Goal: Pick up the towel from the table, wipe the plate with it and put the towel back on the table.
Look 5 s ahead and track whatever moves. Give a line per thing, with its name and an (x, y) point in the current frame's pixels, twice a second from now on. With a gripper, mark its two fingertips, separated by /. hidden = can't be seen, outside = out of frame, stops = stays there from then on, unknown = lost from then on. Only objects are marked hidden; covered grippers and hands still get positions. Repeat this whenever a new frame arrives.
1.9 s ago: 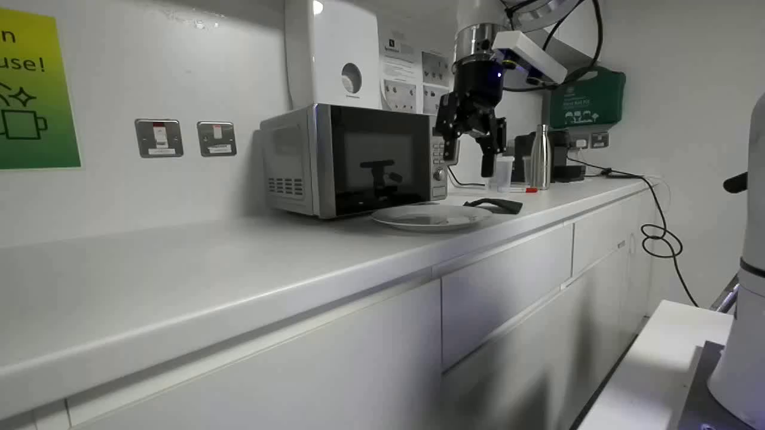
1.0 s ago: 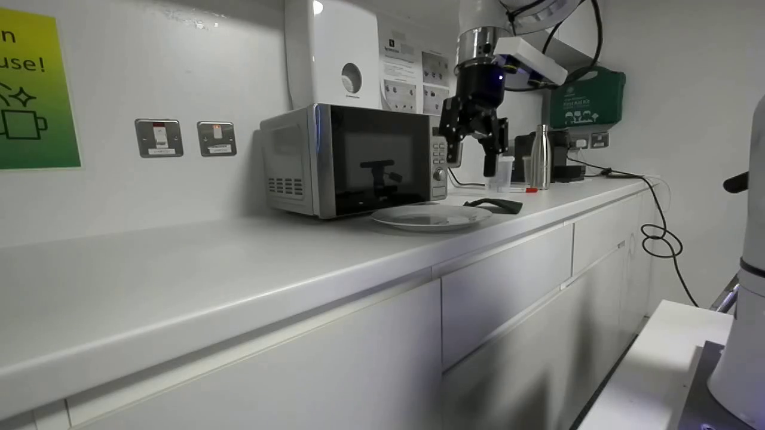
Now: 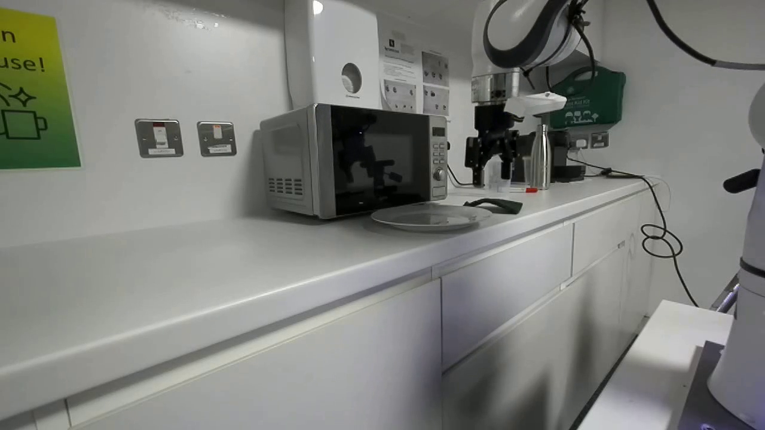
dark towel: (496, 205) (496, 205) (496, 205) (496, 205) (496, 205) (496, 205) (495, 205) (493, 203) (488, 201) (477, 198) (466, 195)
gripper: (504, 179)/(478, 187) (515, 175)/(493, 188) (514, 173)/(496, 188) (511, 183)/(495, 200) (506, 189)/(493, 207) (506, 191)/(495, 211) (506, 194)/(498, 209) (504, 200)/(502, 203) (504, 200)/(503, 201) (497, 197)/(496, 197) (484, 193)/(483, 194)

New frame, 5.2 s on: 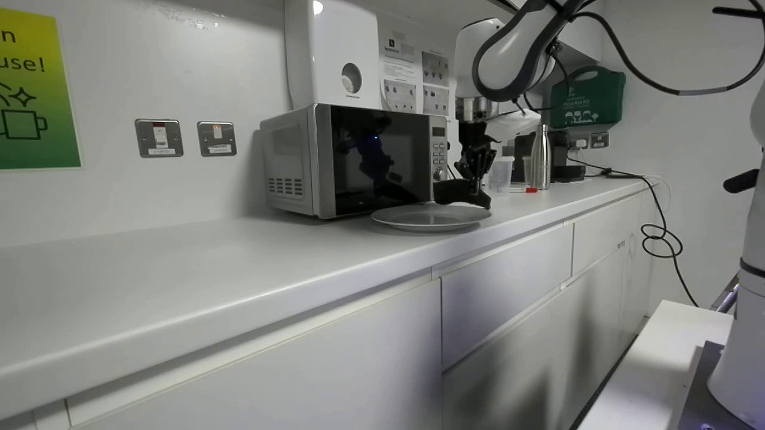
dark towel: (461, 193) (447, 192) (444, 194) (445, 200) (444, 209) (435, 215) (422, 216) (414, 214) (414, 210) (421, 205) (432, 204)
gripper: (475, 193)/(475, 193) (461, 190)/(460, 190) (458, 195)/(457, 195) (458, 204)/(457, 204) (464, 216)/(463, 216) (455, 223)/(454, 223) (440, 226)/(439, 226) (432, 224)/(431, 225) (426, 215)/(425, 215) (434, 210)/(433, 210) (441, 209)/(441, 209)

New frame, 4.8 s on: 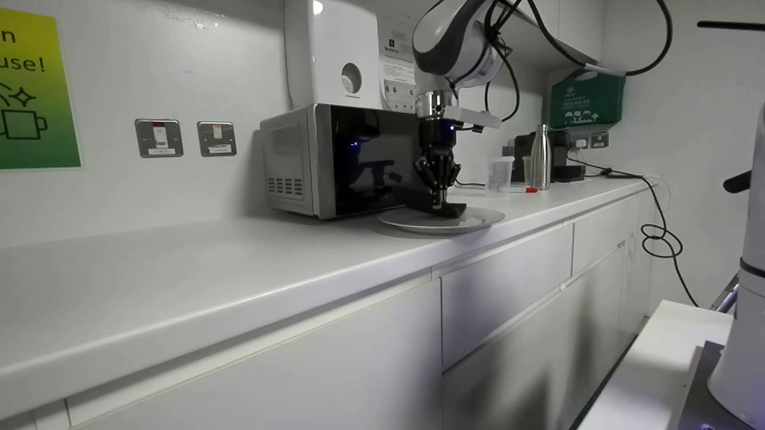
dark towel: (428, 203) (437, 205) (445, 208) (451, 210) (448, 212) (443, 213) (435, 215) (427, 216) (423, 216) (424, 216) (430, 214)
gripper: (440, 208)/(439, 209) (446, 211)/(445, 211) (461, 211)/(460, 211) (470, 213)/(469, 213) (467, 216)/(466, 216) (463, 218)/(462, 218) (457, 221)/(456, 221) (444, 225)/(444, 225) (439, 226)/(438, 226) (440, 224)/(439, 224) (447, 221)/(446, 221)

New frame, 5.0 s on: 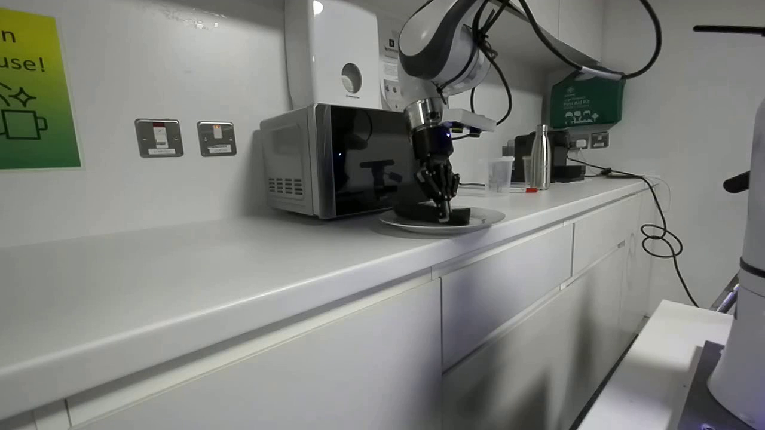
dark towel: (430, 214) (442, 211) (442, 210) (436, 211) (429, 211) (423, 213) (417, 215) (412, 216) (423, 216) (439, 214) (452, 212)
gripper: (447, 221)/(446, 221) (455, 218)/(454, 219) (456, 218)/(455, 218) (452, 219)/(451, 219) (439, 219)/(438, 219) (428, 221)/(427, 221) (421, 225)/(420, 225) (424, 226)/(423, 226) (441, 226)/(440, 226) (455, 223)/(454, 224) (470, 219)/(469, 219)

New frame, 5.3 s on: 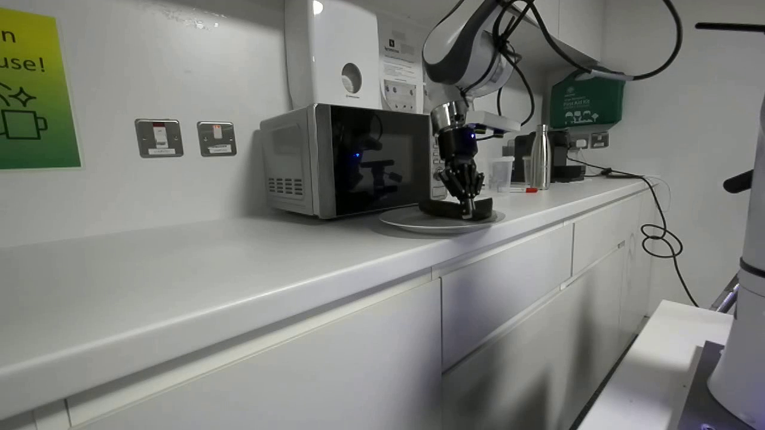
dark towel: (455, 210) (446, 210) (435, 210) (425, 211) (417, 213) (418, 211) (429, 204) (444, 202) (460, 200) (475, 200) (492, 206)
gripper: (470, 218)/(469, 218) (459, 217)/(458, 217) (446, 218)/(445, 218) (439, 219)/(438, 219) (432, 221)/(431, 221) (433, 220)/(433, 220) (435, 202)/(434, 202) (446, 189)/(445, 189) (466, 193)/(465, 193) (488, 201)/(487, 202) (503, 206)/(496, 207)

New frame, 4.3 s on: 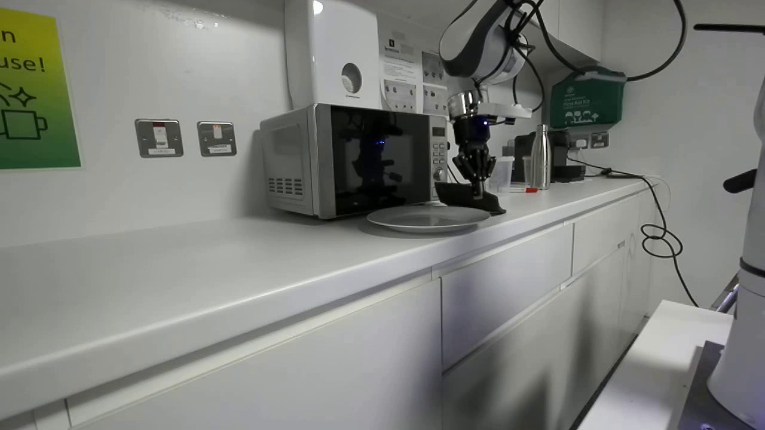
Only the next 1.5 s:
dark towel: (470, 198) (486, 204) (501, 209) (500, 209)
gripper: (480, 198)/(479, 198) (499, 205)/(497, 205) (505, 204)/(490, 206) (491, 191)/(468, 193)

